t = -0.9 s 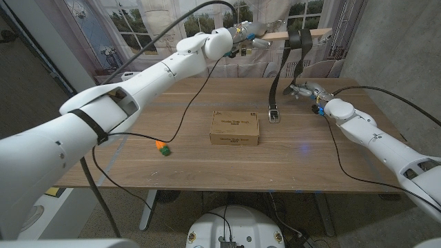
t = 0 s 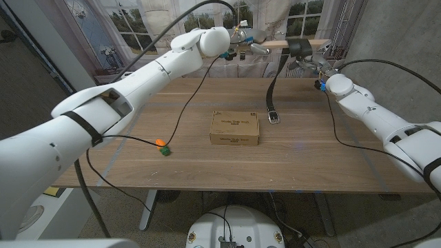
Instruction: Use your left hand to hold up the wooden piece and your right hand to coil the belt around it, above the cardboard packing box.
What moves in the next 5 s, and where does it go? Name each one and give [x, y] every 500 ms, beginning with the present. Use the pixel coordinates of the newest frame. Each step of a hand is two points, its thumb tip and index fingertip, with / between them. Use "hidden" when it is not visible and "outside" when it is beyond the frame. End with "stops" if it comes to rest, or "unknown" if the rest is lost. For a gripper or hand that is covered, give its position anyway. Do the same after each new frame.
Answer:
wooden clothes hanger: [278, 45] [274, 48] [270, 51] [264, 53] [264, 51] [266, 47] [269, 42] [271, 38] [271, 34] [273, 33] [276, 37]
black belt with metal buckle: [287, 70] [287, 69] [287, 67] [287, 66] [286, 64] [286, 63] [285, 62] [286, 61] [287, 59] [288, 58] [290, 60]
left robot hand: [269, 52]/[270, 36] [266, 55]/[266, 39] [263, 58]/[262, 42] [260, 60]/[260, 44] [258, 59]/[259, 43] [258, 55]/[258, 39] [258, 49]/[256, 34] [258, 45]/[256, 30] [258, 41]/[256, 26] [259, 40]/[256, 25] [261, 44]/[258, 29]
right robot hand: [297, 61]/[289, 67] [304, 45]/[301, 44] [309, 29]/[309, 23] [316, 18]/[317, 12] [321, 12]/[323, 4] [317, 20]/[320, 11] [311, 32]/[316, 21] [305, 42]/[312, 29] [297, 51]/[309, 28] [296, 55]/[314, 26] [303, 52]/[329, 21]

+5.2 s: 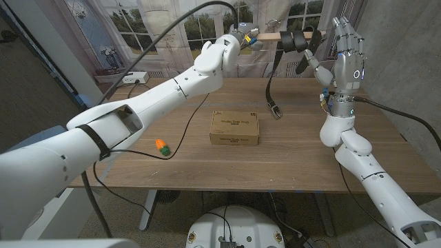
wooden clothes hanger: [277, 38] [274, 50] [269, 65] [263, 79] [258, 92] [252, 102] [245, 112] [241, 116] [240, 119] stops
black belt with metal buckle: [291, 61] [287, 71] [282, 84] [277, 93] [273, 103] [269, 111] [264, 119] [262, 121] stops
left robot hand: [261, 46]/[259, 30] [258, 59]/[254, 43] [252, 72]/[248, 58] [246, 85]/[242, 71] [240, 99]/[237, 84] [233, 108]/[233, 94] [227, 116]/[230, 102] [224, 118]/[228, 106] [223, 121]/[228, 109] [223, 124]/[230, 111] [226, 119]/[228, 104]
right robot hand: [306, 50]/[335, 19] [316, 36]/[348, 1] [320, 26]/[356, 0] [316, 25]/[351, 0] [312, 23]/[346, 0] [313, 22]/[346, 0] [315, 22]/[348, 0] [314, 23]/[347, 0] [314, 24]/[346, 0] [315, 24]/[346, 0] [311, 23]/[342, 0]

